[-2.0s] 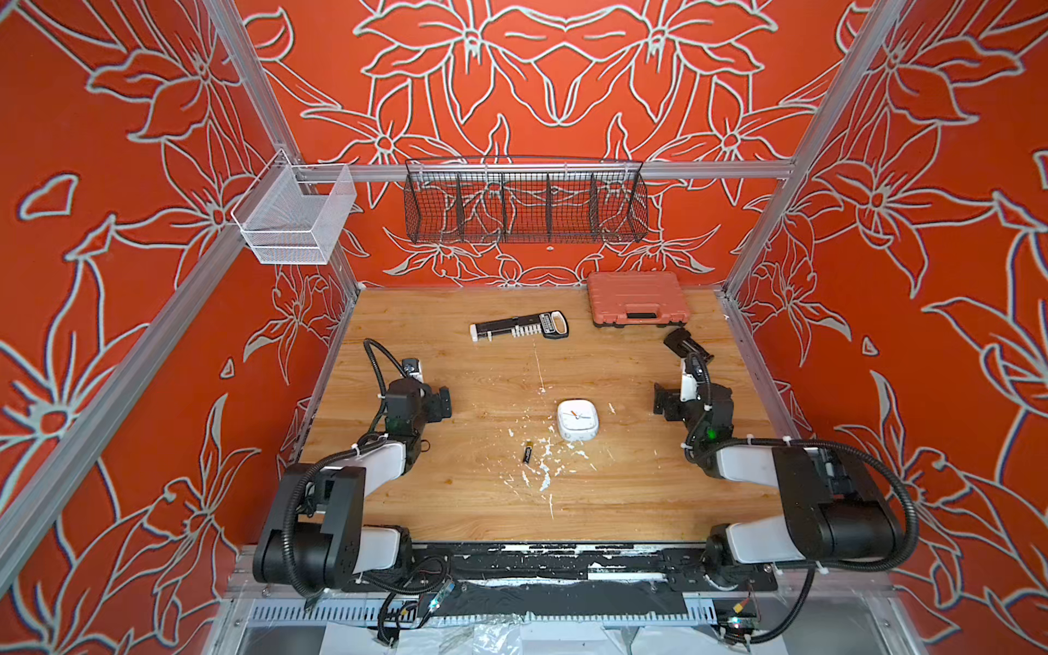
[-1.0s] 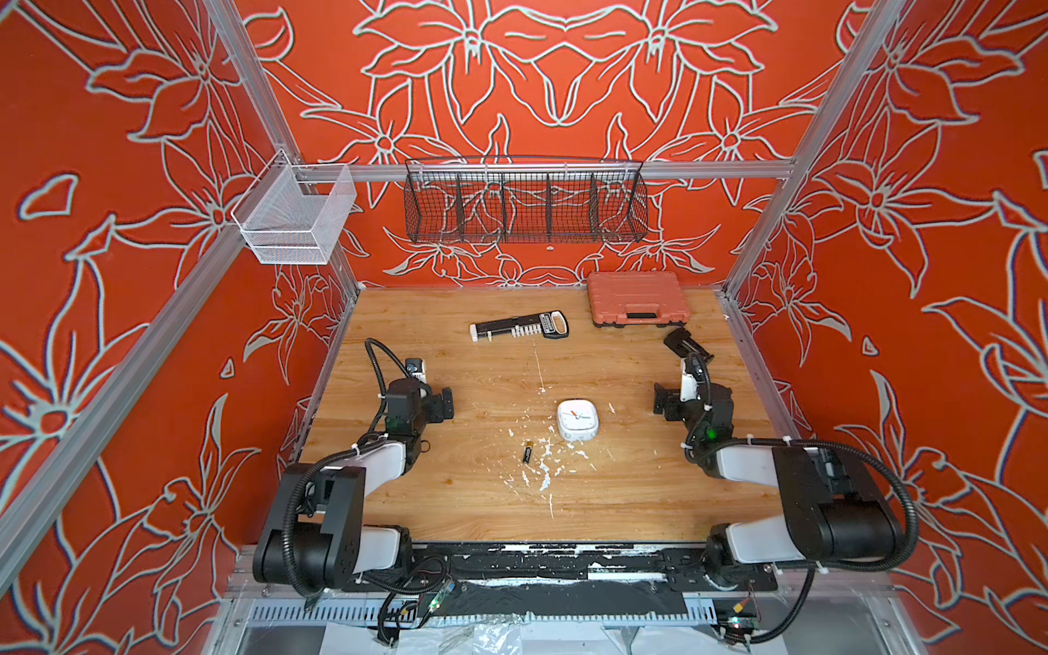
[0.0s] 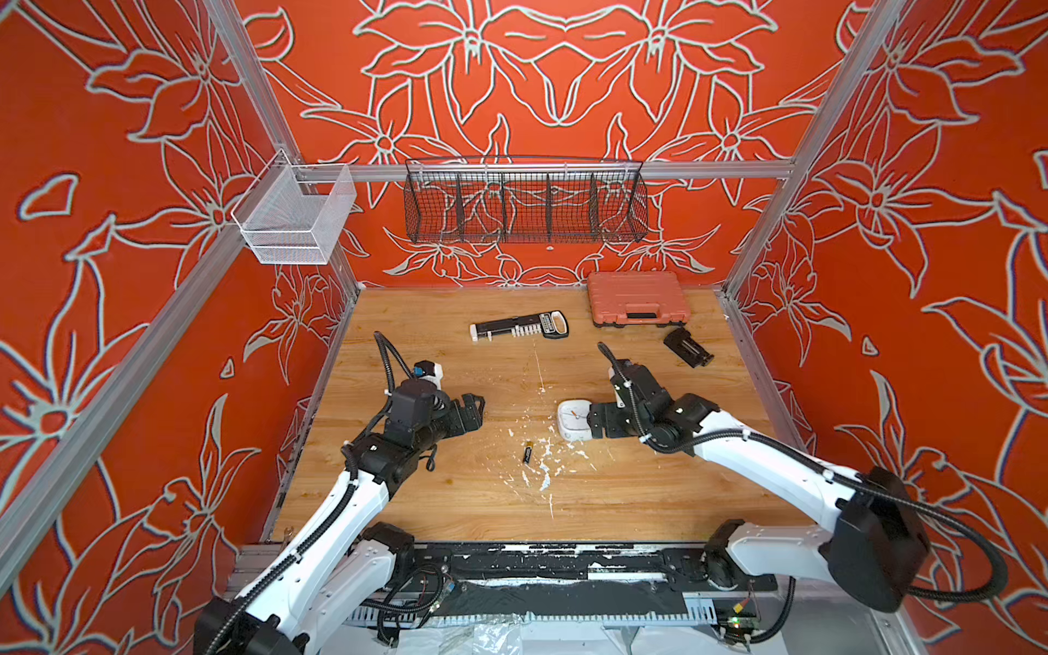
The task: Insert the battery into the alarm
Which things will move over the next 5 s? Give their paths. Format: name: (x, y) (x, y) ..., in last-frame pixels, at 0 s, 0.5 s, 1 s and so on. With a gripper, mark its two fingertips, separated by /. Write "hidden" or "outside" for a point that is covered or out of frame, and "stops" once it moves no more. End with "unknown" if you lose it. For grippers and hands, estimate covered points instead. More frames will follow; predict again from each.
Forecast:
white alarm clock: (576, 419) (576, 419) (576, 419) (578, 419) (578, 419) (578, 419) (578, 415) (576, 411) (560, 401) (527, 411) (509, 408)
left gripper: (478, 426)/(480, 400) (530, 424)/(540, 409) (542, 427)/(568, 406) (550, 431)/(573, 409) (555, 429)/(576, 408) (558, 427)/(578, 408) (558, 426)/(576, 412) (556, 422)/(574, 410) (543, 409)/(562, 401) (516, 413)/(537, 411) (504, 404)/(522, 408)
right gripper: (591, 434)/(589, 409) (599, 426)/(599, 401) (594, 426)/(599, 404) (594, 419)/(599, 404) (594, 419)/(599, 406) (593, 419)/(599, 408) (591, 416)/(598, 408) (594, 414)/(597, 404) (609, 410)/(596, 393) (616, 424)/(606, 409) (616, 429)/(604, 414)

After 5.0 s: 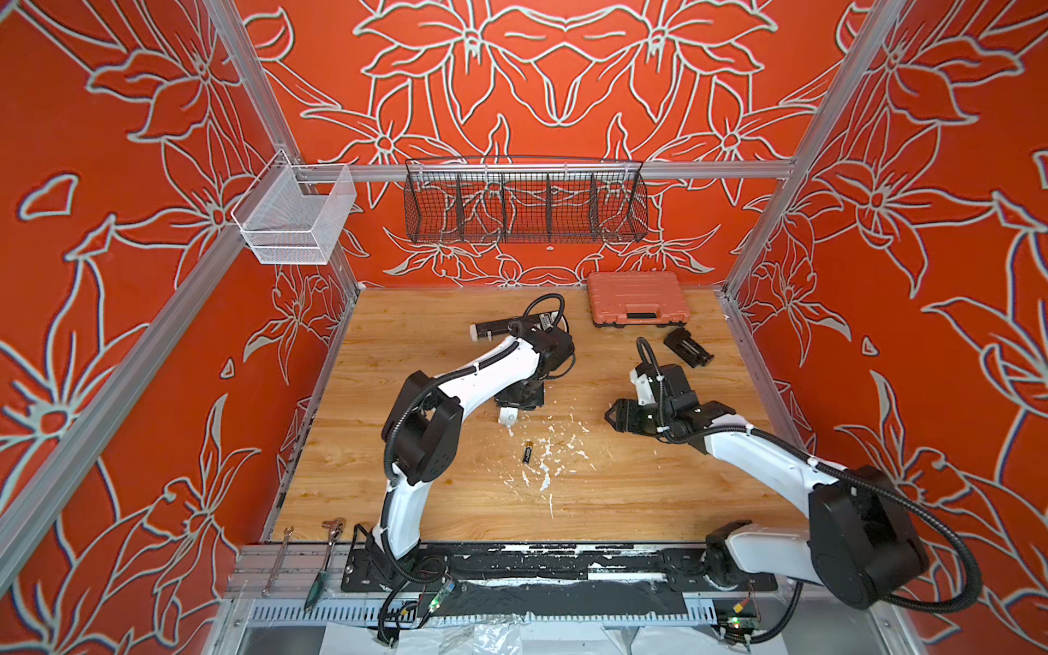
left gripper: (504, 404)/(522, 408) (514, 404)/(529, 409) (513, 397)/(535, 401) (499, 383)/(534, 380) (491, 378)/(535, 370) (491, 386)/(537, 379) (488, 382)/(537, 377) (481, 385)/(529, 378) (488, 408)/(530, 396) (487, 399)/(526, 388) (485, 398)/(519, 390)
right gripper: (616, 429)/(604, 414) (616, 434)/(604, 421) (607, 434)/(595, 422) (588, 432)/(576, 422) (571, 426)/(560, 418) (556, 414)/(547, 408) (550, 408)/(542, 403) (552, 411)/(544, 404) (552, 404)/(545, 400) stops

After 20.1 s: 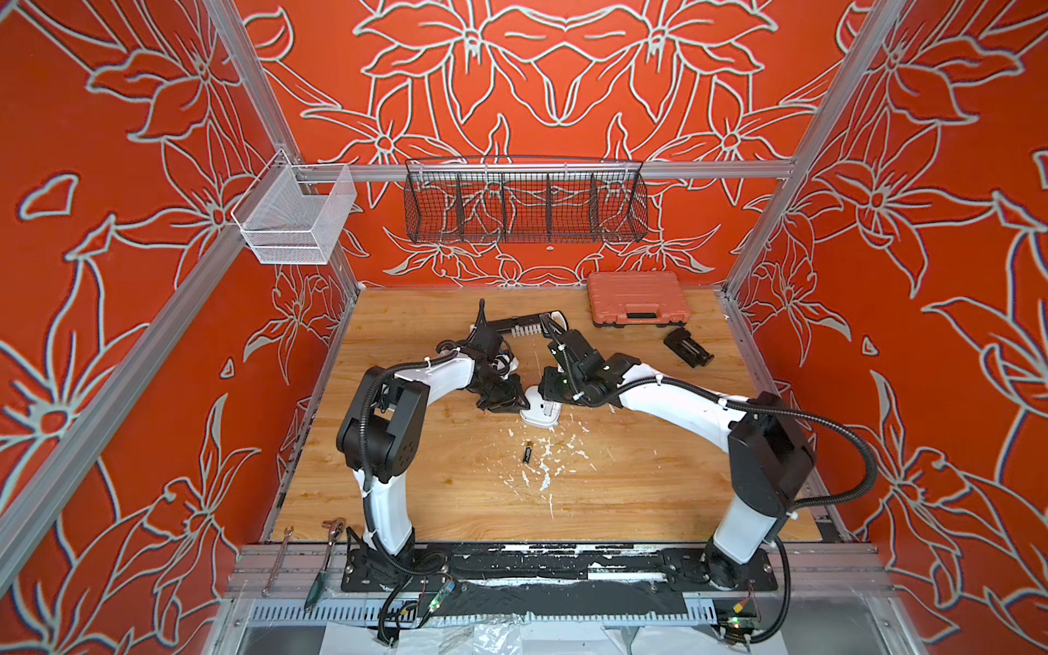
white battery cover: (549, 406) hidden hidden hidden hidden hidden hidden hidden (589, 396) stops
left gripper: (499, 411)/(529, 406) (499, 411)/(529, 406) (499, 411)/(529, 406) (499, 411)/(529, 406) (499, 411)/(529, 406) (501, 411)/(530, 408) (501, 411)/(530, 408) (501, 413)/(530, 409) (498, 423)/(530, 421) (500, 444)/(529, 451) (511, 447)/(532, 453)
right gripper: (549, 401)/(540, 393) (547, 413)/(540, 406) (545, 414)/(537, 409) (542, 414)/(534, 409) (544, 414)/(535, 409) (546, 415)/(539, 409) (553, 408)/(547, 403) (595, 409)/(588, 403) stops

